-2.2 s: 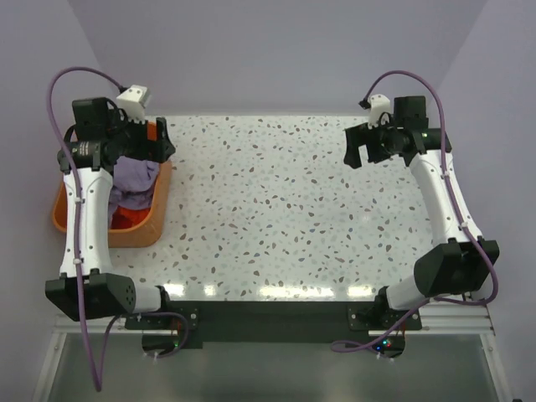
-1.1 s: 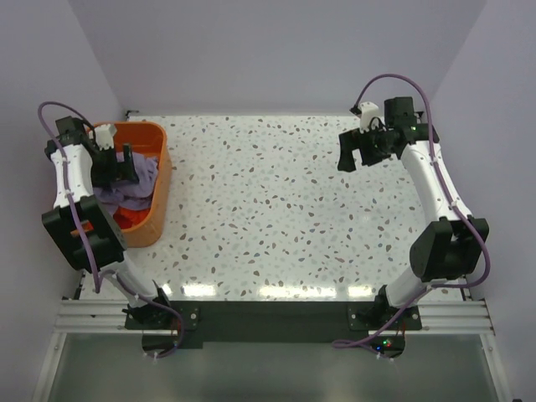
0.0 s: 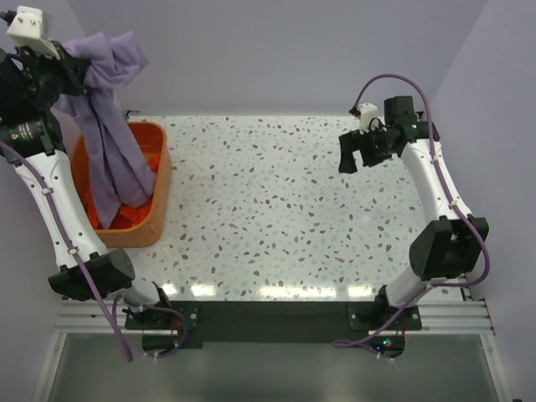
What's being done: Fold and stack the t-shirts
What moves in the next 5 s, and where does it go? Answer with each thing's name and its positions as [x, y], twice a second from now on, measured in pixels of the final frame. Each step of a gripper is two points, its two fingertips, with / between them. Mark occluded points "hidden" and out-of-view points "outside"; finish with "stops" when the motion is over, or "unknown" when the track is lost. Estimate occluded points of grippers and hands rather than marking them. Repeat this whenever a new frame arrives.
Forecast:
purple t-shirt: [111, 130] [202, 63] [275, 121] [281, 183] [281, 183] [282, 186] [288, 184] [296, 188] [298, 197] [299, 190] [299, 190]
robot's left gripper: [86, 58]/[86, 58] outside [233, 94]/[250, 107] [225, 163]/[240, 173] [239, 156]/[253, 165] [260, 171]/[266, 178] [240, 157]/[240, 157] [208, 201]/[208, 201] [211, 190]/[216, 192] [225, 190]/[234, 197] [238, 200]/[247, 208]
robot's right gripper: [340, 170]/[363, 160] [347, 162]/[372, 152] [360, 161]/[386, 154] [336, 197]/[355, 189] [328, 214]/[341, 209] [330, 212]/[330, 212] [363, 188]/[363, 188] [391, 192]/[391, 192] [385, 163]/[389, 162] [355, 200]/[366, 192] [341, 222]/[351, 213]

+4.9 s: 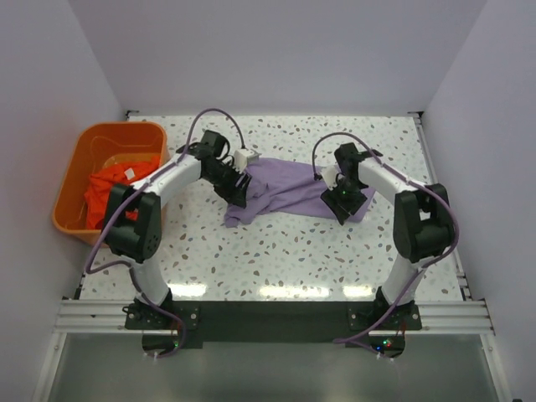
purple t-shirt: [299, 190] [300, 189] [293, 172] [287, 154] [289, 139] [287, 87] [286, 124] [286, 168] stops
robot's left gripper: [237, 198]/[246, 207] [239, 209]/[242, 212] [214, 155]/[214, 155] [197, 108]/[197, 108] [182, 77]/[182, 77] [187, 7]/[187, 7] [187, 64]/[187, 64] [195, 156]/[212, 177] [209, 176]/[221, 189] [217, 165]/[226, 175] [221, 175]/[228, 182]
robot's right gripper: [341, 223]/[351, 214] [349, 216]/[349, 216] [378, 163]/[378, 163] [401, 105]/[401, 105] [428, 72]/[428, 72] [407, 26]/[407, 26] [404, 62]/[404, 61] [371, 173]/[387, 148] [356, 202]/[366, 195] [353, 214]/[362, 209] [355, 213]/[364, 208]

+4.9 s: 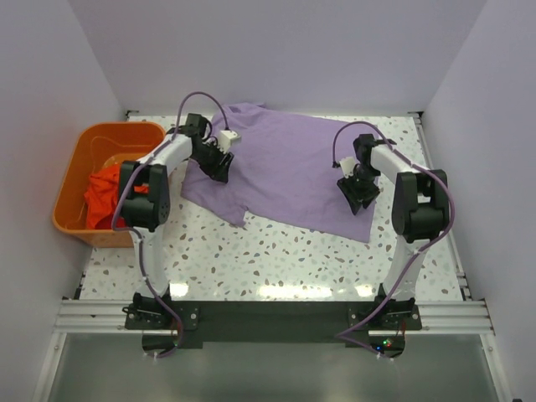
purple t-shirt: [286, 169] [286, 169] [286, 169] [286, 169] [286, 171] [285, 172] [284, 175] [283, 186] [283, 197] [284, 213] [284, 214]
robot's left gripper: [221, 174]/[228, 181] [224, 180]/[228, 184] [227, 182]/[228, 183] [217, 193]/[217, 193] [190, 238]/[190, 240] [197, 205]/[200, 214] [206, 214]/[209, 220] [217, 246]/[217, 253] [218, 221]/[221, 228] [220, 249]/[222, 257] [225, 175]/[234, 192]
robot's right gripper: [354, 213]/[364, 208] [355, 214]/[364, 208] [355, 214]/[365, 208] [359, 215]/[369, 209] [366, 213]/[376, 206] [365, 206]/[375, 199] [368, 222]/[376, 216] [375, 222]/[381, 216] [366, 223]/[372, 218] [373, 244]/[379, 238] [362, 187]/[371, 182]

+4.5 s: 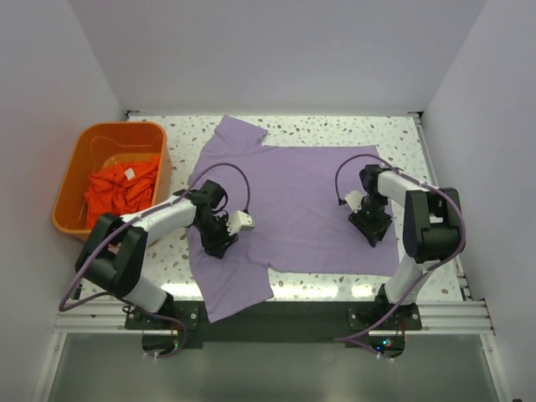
robot's left gripper: [220, 250]/[222, 258] [225, 168]/[234, 185] [220, 113]/[238, 122] [215, 115]/[233, 120] [216, 122]/[234, 125] [216, 122]/[234, 124] [213, 125]/[230, 127] stops
robot's right gripper: [372, 245]/[378, 240] [362, 181]/[371, 175] [369, 145]/[380, 144] [369, 146]/[380, 146] [367, 147]/[379, 147] [370, 145]/[370, 145] [370, 147]/[370, 147] [366, 147]/[379, 146] [369, 139]/[380, 139] [367, 147]/[378, 147] [369, 147]/[370, 147]

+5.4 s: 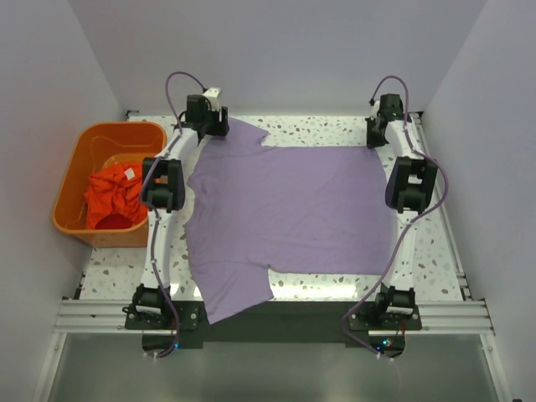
purple t-shirt: [284, 214] [284, 213] [284, 212] [284, 212] [285, 213] [285, 224] [285, 226] stops
robot's left gripper: [214, 126]/[228, 128] [225, 124]/[225, 124] [223, 109]/[223, 109] [218, 115]/[218, 115] [218, 123]/[218, 123] [211, 148]/[211, 148] [210, 181]/[210, 181] [203, 156]/[203, 156] [203, 181]/[203, 181] [202, 184]/[202, 184] [195, 178]/[195, 178]
robot's right gripper: [369, 147]/[369, 147] [368, 147]/[368, 147] [370, 141]/[370, 141] [374, 138]/[374, 138] [379, 142]/[379, 142] [385, 155]/[385, 155] [381, 173]/[381, 173] [382, 170]/[382, 170] [380, 186]/[380, 186] [382, 185]/[382, 185] [385, 184]/[386, 184]

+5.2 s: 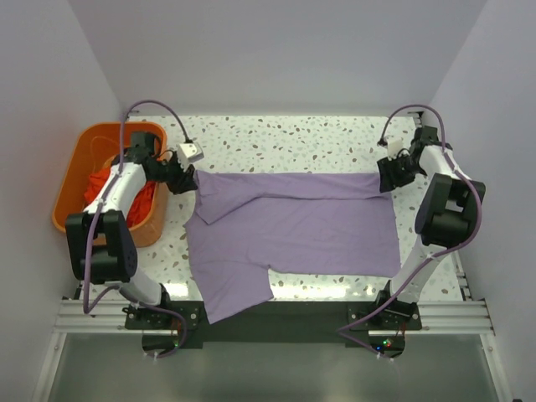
robot's left gripper: [196, 183]/[198, 187] [218, 185]/[223, 192] [221, 188]/[226, 194] [223, 194]/[224, 196] [227, 194]/[227, 195] [240, 218]/[240, 218] [238, 217]/[240, 226] [229, 198]/[234, 206] [224, 223]/[224, 224] [218, 239]/[219, 240] [219, 233]/[220, 240]
robot's right gripper: [381, 191]/[390, 187] [380, 186]/[387, 182] [363, 186]/[369, 182] [359, 188]/[364, 184] [359, 188]/[364, 184] [365, 189]/[370, 186] [369, 188]/[374, 185] [361, 189]/[366, 186] [326, 186]/[330, 182] [288, 190]/[291, 186] [259, 206]/[261, 204]

